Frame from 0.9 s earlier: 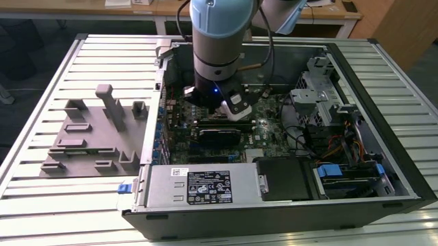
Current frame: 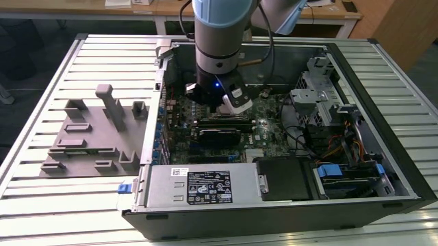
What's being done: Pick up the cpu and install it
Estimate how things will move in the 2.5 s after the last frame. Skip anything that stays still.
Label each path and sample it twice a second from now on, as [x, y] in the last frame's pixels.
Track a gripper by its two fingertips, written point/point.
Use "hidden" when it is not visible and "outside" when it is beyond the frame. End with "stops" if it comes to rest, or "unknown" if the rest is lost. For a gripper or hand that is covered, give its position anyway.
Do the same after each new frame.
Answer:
gripper: [213, 110]/[213, 110] [215, 108]/[215, 108] [218, 107]/[218, 107] [222, 106]/[222, 106] [226, 105]/[226, 105] [229, 105]/[229, 105]

